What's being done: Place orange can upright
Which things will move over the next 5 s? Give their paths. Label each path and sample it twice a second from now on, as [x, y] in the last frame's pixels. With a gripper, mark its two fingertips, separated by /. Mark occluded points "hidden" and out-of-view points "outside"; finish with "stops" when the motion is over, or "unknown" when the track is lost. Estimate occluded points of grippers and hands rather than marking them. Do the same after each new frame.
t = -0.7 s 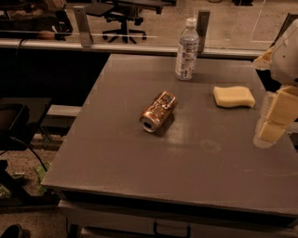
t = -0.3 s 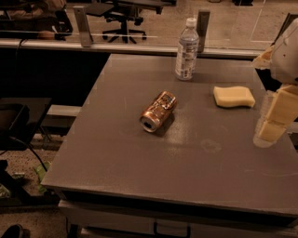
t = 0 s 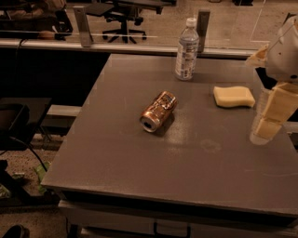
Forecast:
orange can: [158, 112] [158, 112] [158, 112] [158, 112] [158, 112] [158, 112] [158, 112] [158, 112] [158, 109] [156, 105] [151, 100]
robot gripper: [246, 63]/[257, 141] [221, 62]/[240, 134] [196, 65]/[224, 129] [172, 70]/[210, 126] [148, 74]/[196, 123] [134, 87]/[188, 127] [127, 98]/[184, 130] [132, 109]/[174, 129] [139, 109]/[164, 125] [138, 102]/[158, 119] [134, 96]/[149, 113]

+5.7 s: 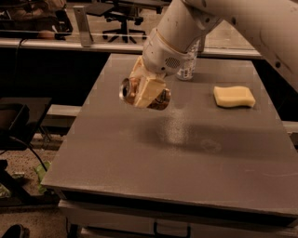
orange can: [145, 94] [143, 91] [141, 88] [141, 87] [142, 89] [144, 92] [144, 96] [143, 99] [143, 100] [143, 103] [143, 105]
robot gripper: [129, 87]/[138, 106] [129, 83]/[134, 100] [129, 78]/[129, 94] [130, 74]/[127, 91] [134, 74]/[129, 91] [137, 76]/[131, 92] [139, 82]/[132, 95] [139, 85]/[132, 98] [139, 86]/[132, 100] [145, 86]/[132, 107] [159, 79]/[132, 120]

